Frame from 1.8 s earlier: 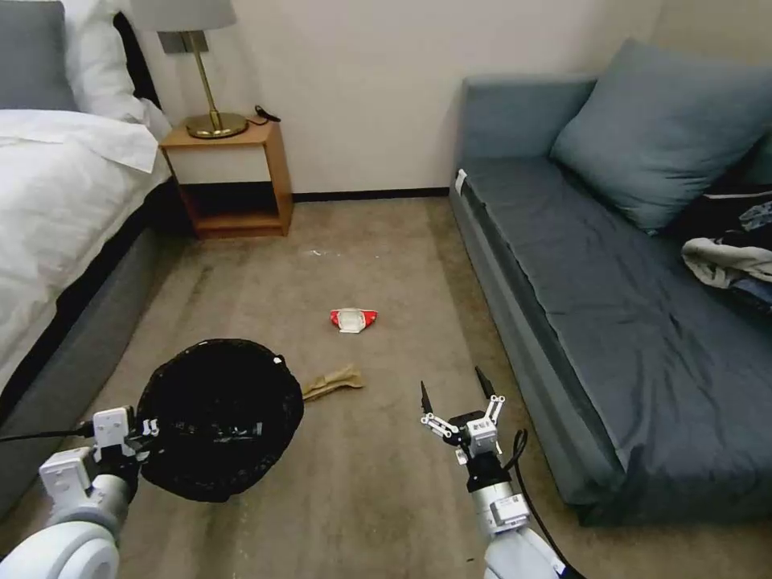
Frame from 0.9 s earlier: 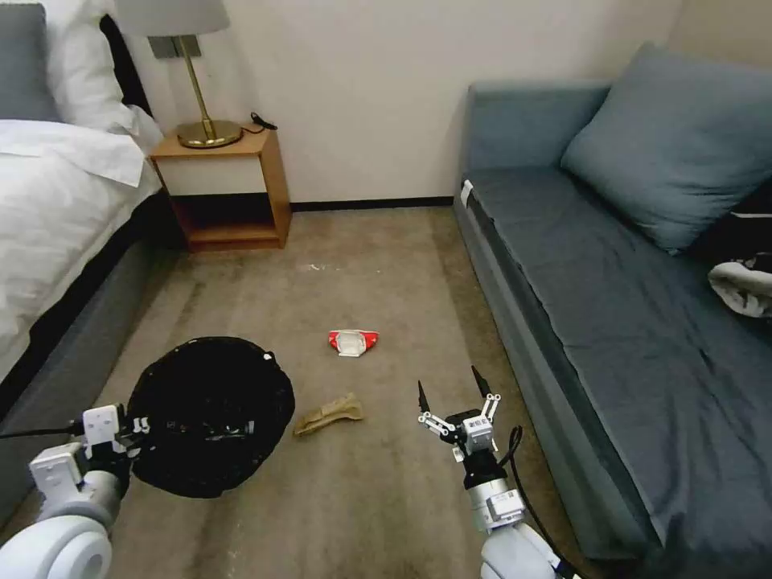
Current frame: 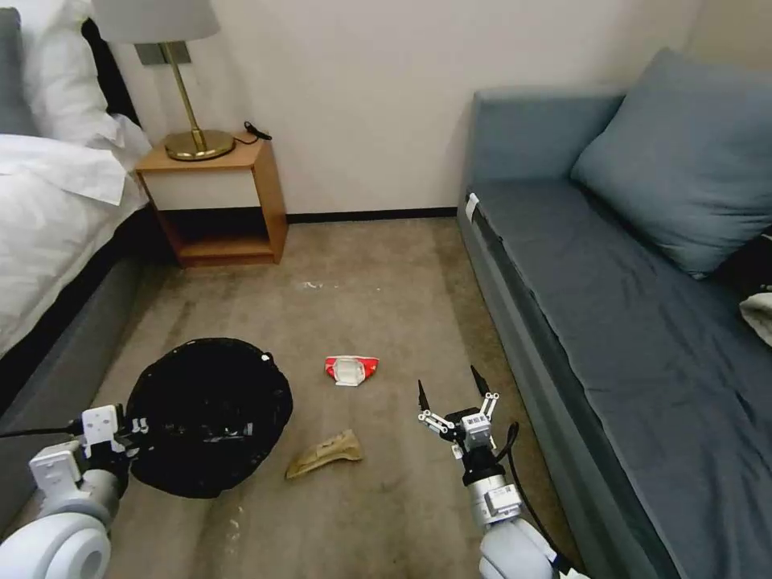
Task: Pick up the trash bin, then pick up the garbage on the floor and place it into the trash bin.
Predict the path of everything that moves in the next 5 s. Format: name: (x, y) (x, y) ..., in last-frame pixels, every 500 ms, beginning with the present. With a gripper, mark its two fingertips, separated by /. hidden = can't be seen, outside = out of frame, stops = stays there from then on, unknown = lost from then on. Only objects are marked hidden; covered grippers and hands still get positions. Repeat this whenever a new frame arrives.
crumpled brown paper bag: (324, 455) (322, 478) stops
red and white wipes packet: (351, 369) (350, 385) stops
robot's right gripper: (472, 369)/(420, 383) (472, 369)/(421, 383) (446, 349)/(398, 373) (373, 378)/(358, 424) (345, 428)/(344, 478) (335, 441)/(338, 491) (322, 442)/(324, 492) (328, 447)/(330, 495) (337, 447)/(339, 494) (333, 450)/(335, 497) (337, 454)/(338, 486)

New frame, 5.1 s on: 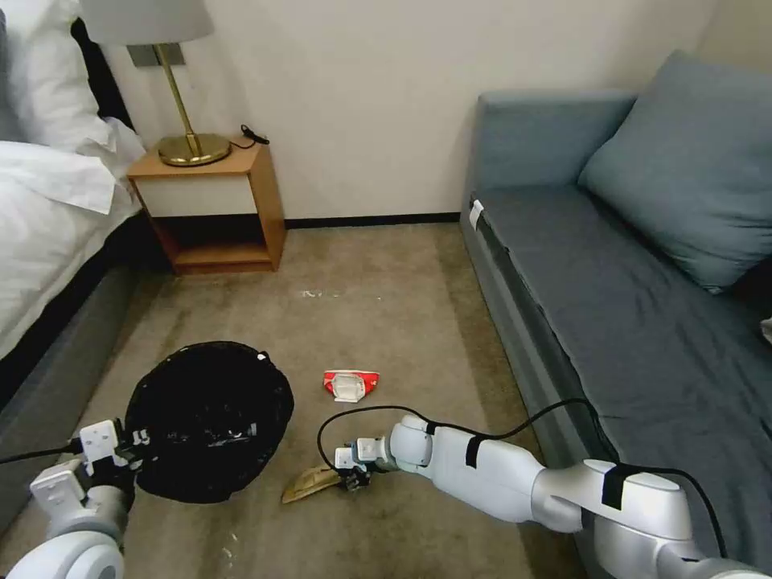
crumpled brown paper bag: (322, 478) (341, 455) (388, 383) (354, 318) (232, 332) (182, 369) (194, 395) (212, 409) (219, 418) (215, 419) (211, 419)
robot's left gripper: (143, 418)/(145, 417) (143, 418)/(145, 418) (149, 417)/(151, 416) (141, 415)/(143, 414) (140, 413)/(142, 413) (140, 414)/(142, 413) (141, 414)/(143, 413) (144, 415)/(146, 414) (141, 417)/(144, 416) (132, 421)/(135, 420) (124, 421)/(126, 420)
robot's right gripper: (338, 458)/(339, 484) (354, 457)/(354, 459) (413, 390)/(413, 390) (365, 308)/(365, 309) (246, 339)/(246, 339) (193, 388)/(192, 389) (213, 390)/(207, 400) (237, 385)/(217, 420) (290, 307)/(255, 348) (429, 299)/(376, 317) (472, 340)/(418, 352)

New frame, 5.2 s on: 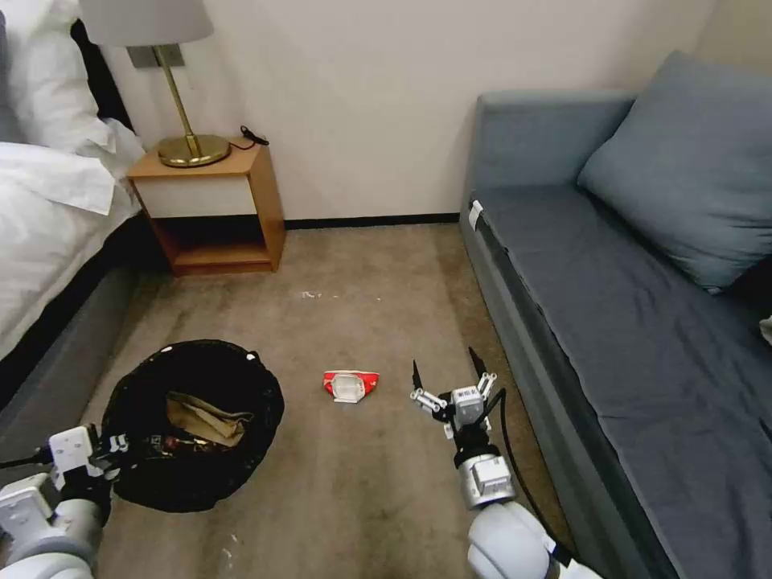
red and white wipes packet: (350, 385) (350, 385) (350, 385) (349, 387) (349, 393) (349, 401) (348, 410) (347, 419) (346, 432) (345, 446) (344, 461)
robot's right gripper: (470, 353)/(415, 365) (465, 364)/(412, 377) (453, 373)/(401, 390) (450, 376)/(398, 393) (446, 378)/(394, 395) (445, 376)/(394, 394) (443, 379)/(392, 397) (441, 381)/(391, 400) (440, 381)/(390, 399) stops

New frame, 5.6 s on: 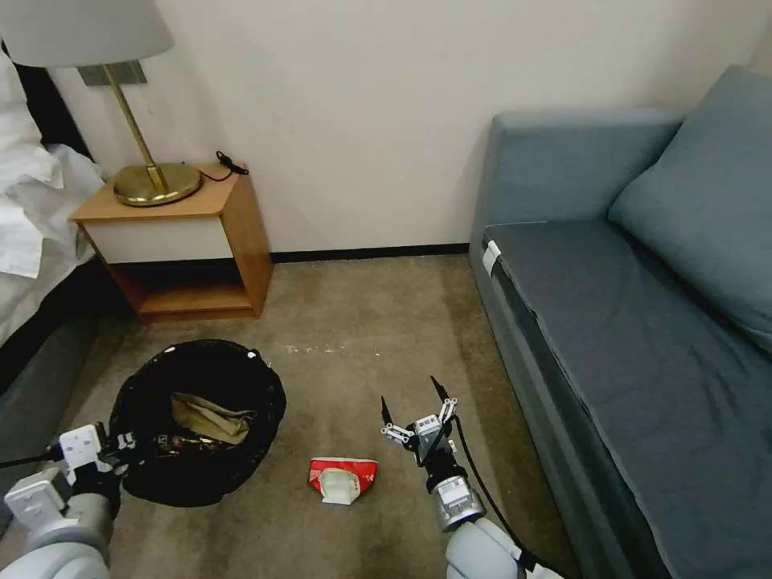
red and white wipes packet: (343, 479) (343, 481) (343, 482) (343, 482) (343, 482) (343, 482) (343, 477) (350, 459) (373, 378) (347, 277) (221, 351)
robot's right gripper: (432, 380)/(383, 399) (383, 362)/(351, 397) (356, 418)/(345, 464) (347, 448)/(339, 497) (339, 455)/(333, 504) (344, 456)/(339, 504) (346, 468)/(342, 498) (357, 467)/(356, 473) (384, 379)/(383, 379) (329, 282)/(329, 282) (227, 360)/(227, 360)

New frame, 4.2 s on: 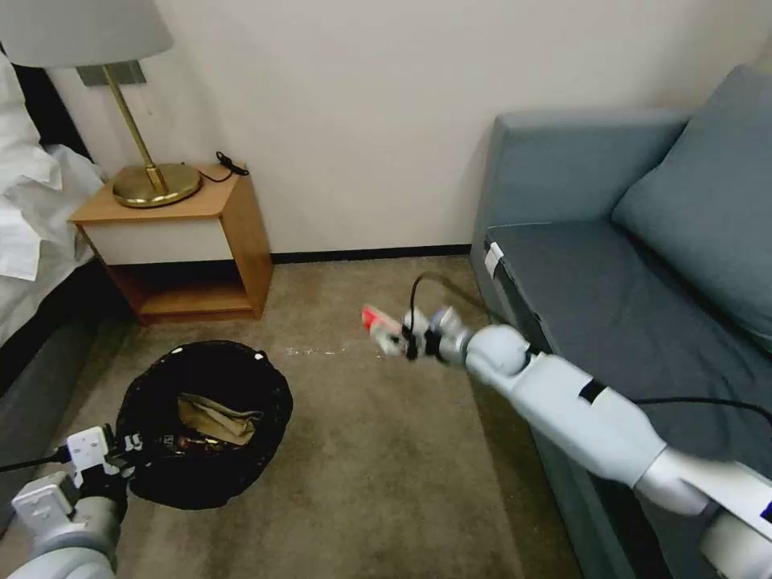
trash bin with black liner: (205, 425) (205, 423) (205, 422) (204, 422) (203, 424) (200, 427) (188, 441) (186, 462) (186, 472) (182, 476) (180, 479)
crumpled brown paper bag: (218, 419) (218, 417) (219, 417) (217, 417) (216, 419) (215, 422) (211, 447) (213, 477) (212, 488) (208, 493) (206, 494)
red and white wipes packet: (386, 330) (297, 307) (212, 369) (202, 393) (210, 405) (216, 445) (211, 461) (209, 478) (210, 485) (206, 489) (204, 489)
robot's left gripper: (135, 421)/(138, 420) (136, 421)/(138, 420) (136, 420)/(139, 419) (136, 419)/(138, 418) (136, 417)/(138, 417) (131, 423)/(134, 422) (122, 455)/(124, 453) (129, 483)/(130, 481) (130, 489)/(132, 488) (117, 492)/(119, 491) (121, 501)/(123, 499)
robot's right gripper: (390, 341)/(390, 341) (281, 304)/(281, 304) (211, 379)/(211, 380) (209, 407)/(203, 415) (227, 380)/(200, 415) (262, 315)/(220, 358) (345, 272)/(296, 299) (383, 295)/(333, 317) (393, 311)/(344, 330) (398, 316)/(349, 334) (400, 324)/(351, 344)

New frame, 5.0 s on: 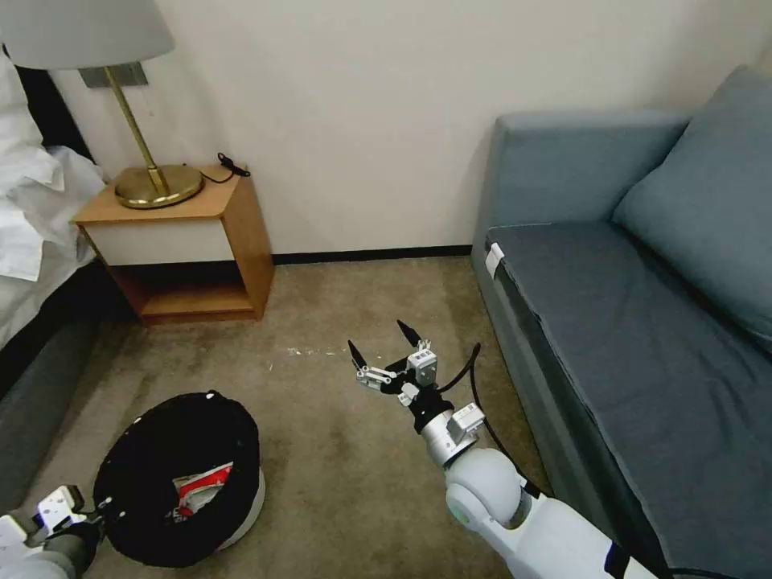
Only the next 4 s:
robot's left gripper: (121, 501)/(123, 499) (101, 504)/(130, 481) (68, 450)/(135, 419) (92, 398)/(164, 383) (128, 386)/(192, 381) stops
robot's right gripper: (399, 324)/(351, 344) (404, 324)/(356, 345) (428, 321)/(378, 340) (502, 337)/(446, 343) (532, 344)/(473, 345) stops

